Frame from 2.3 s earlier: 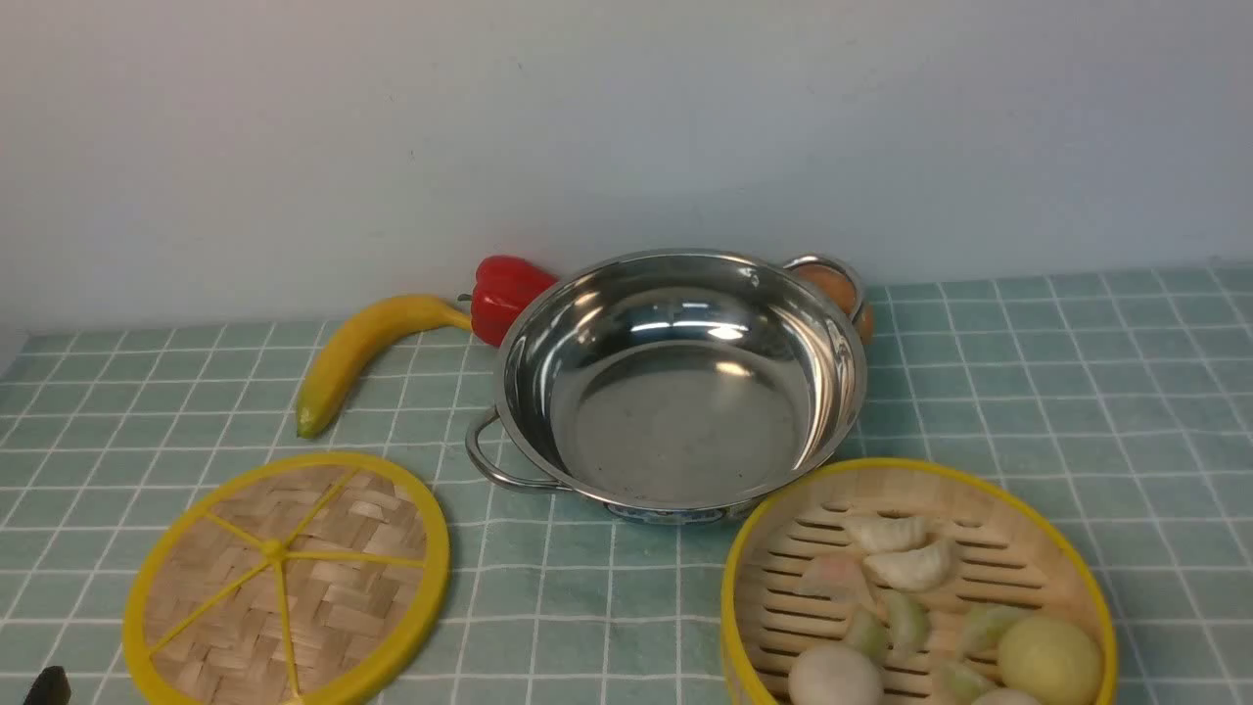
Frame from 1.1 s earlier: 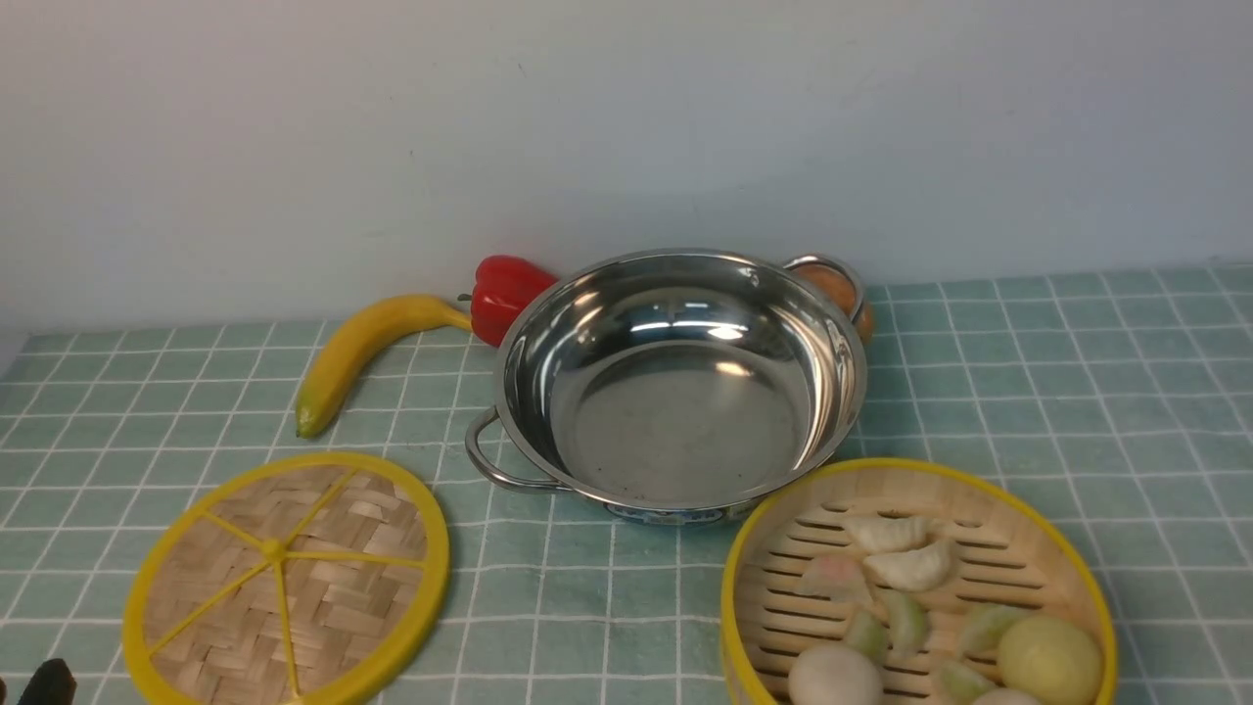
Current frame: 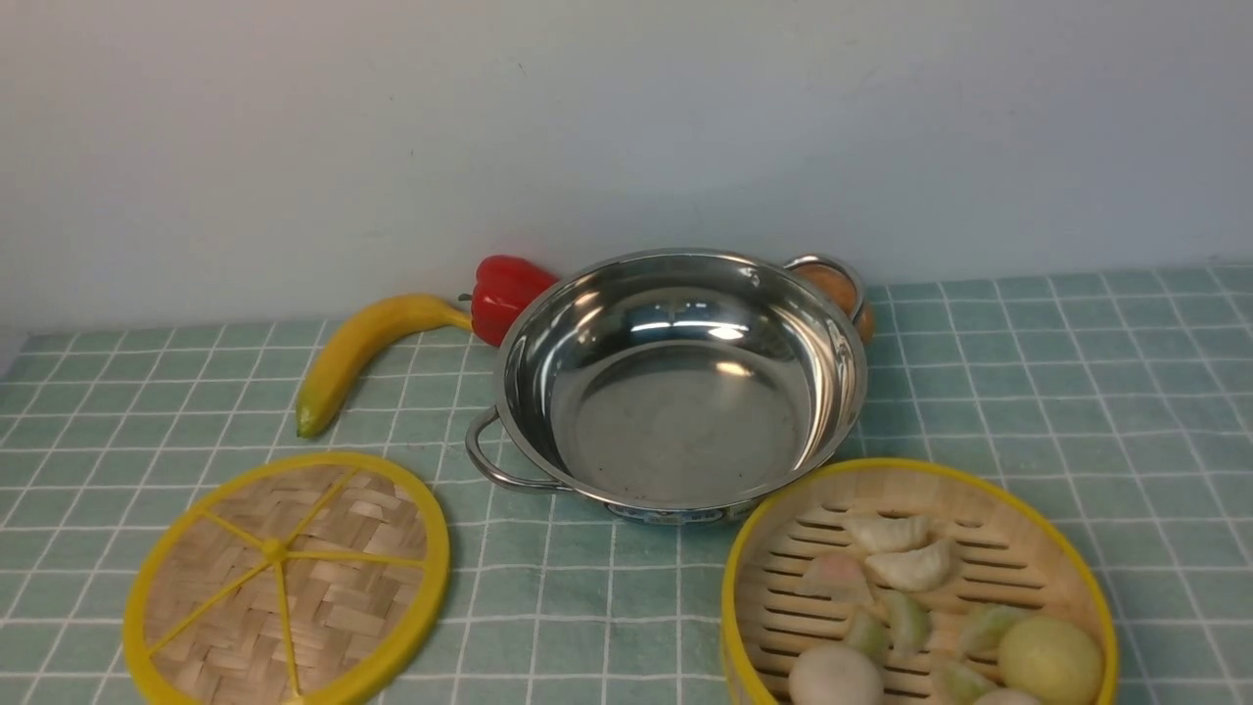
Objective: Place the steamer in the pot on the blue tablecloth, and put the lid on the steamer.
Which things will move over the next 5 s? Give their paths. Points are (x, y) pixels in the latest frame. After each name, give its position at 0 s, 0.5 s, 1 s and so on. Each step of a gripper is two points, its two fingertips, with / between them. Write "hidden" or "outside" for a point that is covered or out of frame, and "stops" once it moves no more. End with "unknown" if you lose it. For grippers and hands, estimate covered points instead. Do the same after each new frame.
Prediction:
bamboo steamer with dumplings: (918, 619) (918, 619) (918, 619) (918, 619) (918, 619) (918, 619) (940, 594) (967, 563) (995, 533) (889, 451) (775, 406)
robot's left gripper: outside outside (68, 620)/(126, 613) (100, 628)/(155, 622) (108, 619)/(162, 612) (108, 618)/(162, 611) (110, 609)/(164, 602) (110, 608)/(164, 601) stops
robot's right gripper: outside outside (1204, 443)/outside (1117, 528)/(1161, 530) (1083, 548)/(1121, 545) (1058, 560)/(1092, 553) (1054, 596)/(1077, 594) (1129, 606)/(1139, 604) (1140, 490)/(1151, 488) (888, 271)/(897, 268) (793, 305)/(801, 303)

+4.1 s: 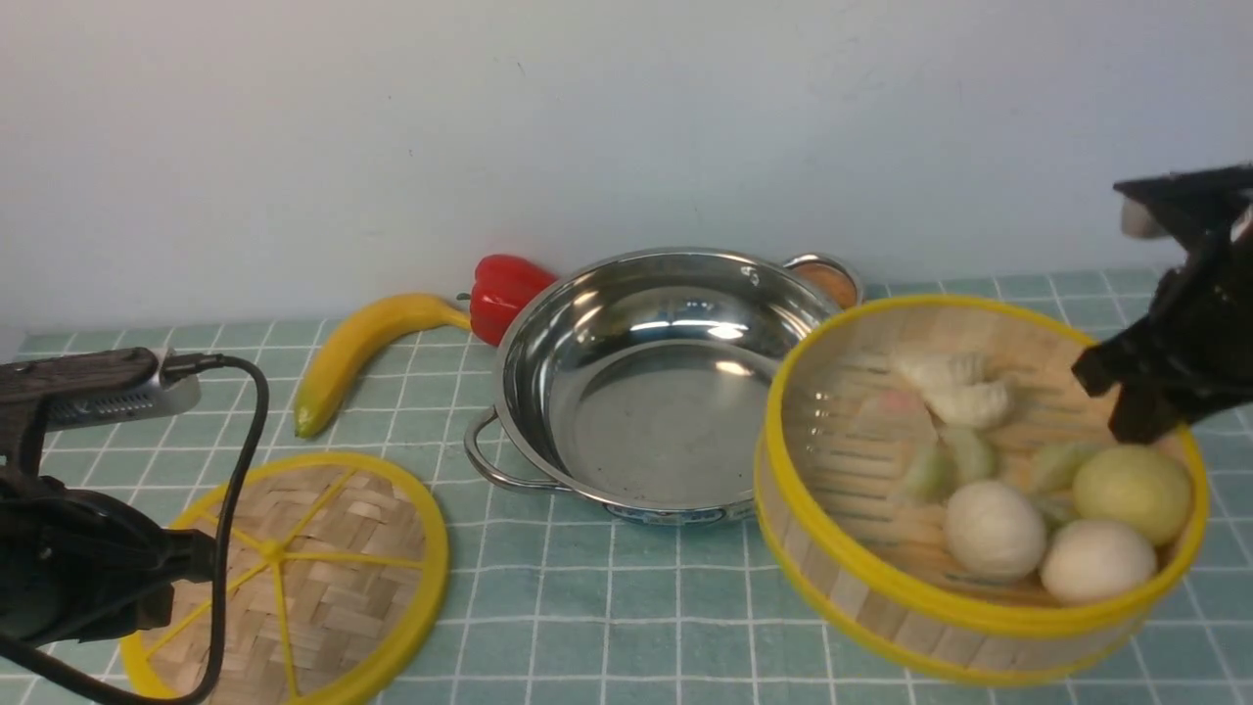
bamboo steamer with dumplings: (981, 488) (866, 442) (752, 397) (682, 375) (681, 387) stops
yellow-rimmed woven lid: (286, 582) (286, 582) (286, 582) (286, 582) (286, 582) (286, 582) (286, 582) (276, 471) (264, 332) (474, 262) (649, 331)
robot's left gripper: (110, 608)/(164, 601) (111, 604)/(165, 597) (112, 599)/(165, 591) (112, 598)/(166, 591) (112, 596)/(166, 588) (171, 551)/(218, 544) (244, 552)/(285, 543) (263, 553)/(289, 546) (192, 428)/(214, 428) (462, 184)/(482, 189) (663, 283)/(681, 290)
robot's right gripper: (1129, 448)/(1140, 447) (846, 272)/(855, 269) (795, 314)/(803, 311) (800, 329)/(808, 326) (786, 349)/(810, 343) (767, 247)/(826, 233) outside outside stops

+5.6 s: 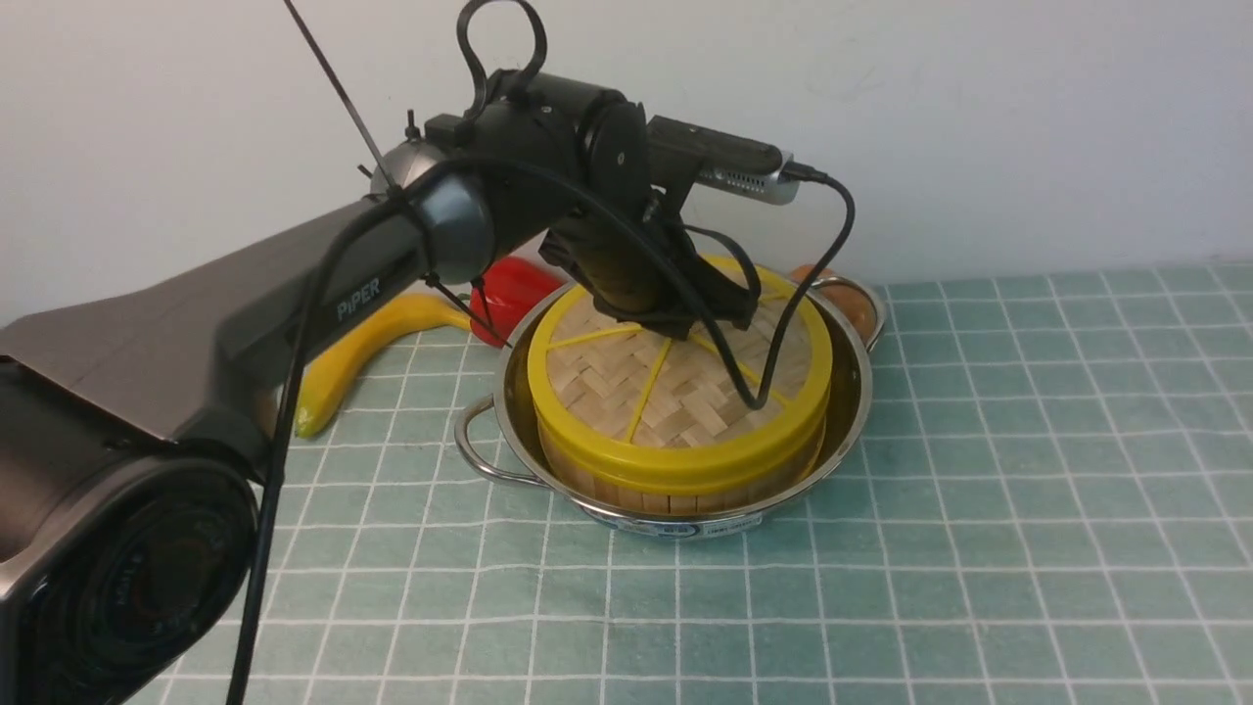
robot's left gripper: (667, 320)/(683, 326) (673, 323)/(689, 329) (673, 323)/(689, 329) (621, 249)/(679, 276) outside outside (162, 575)/(162, 575) (153, 622)/(156, 624) outside outside/(4, 661) outside/(8, 661)
robot's right gripper: outside outside outside outside outside outside outside (1248, 458)/(1251, 457) (1218, 468)/(1232, 465) stops

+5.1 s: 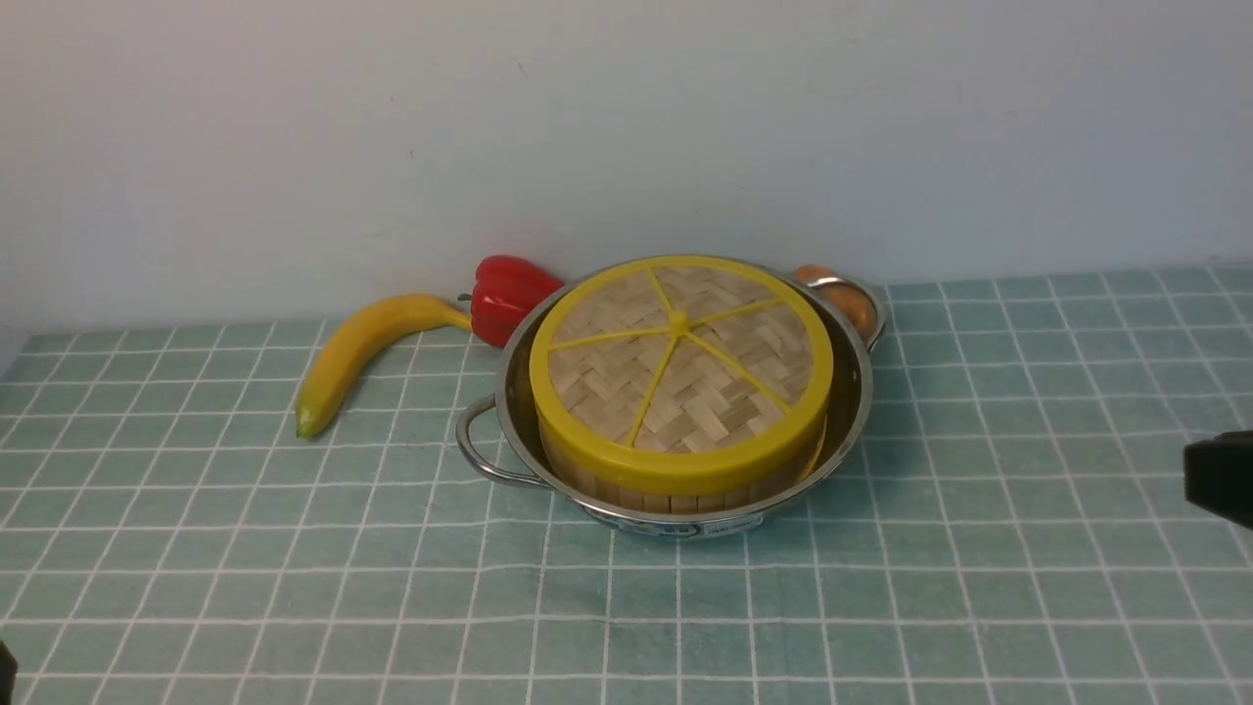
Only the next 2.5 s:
robot's right gripper: (1213, 468)/(1241, 462) outside outside stops

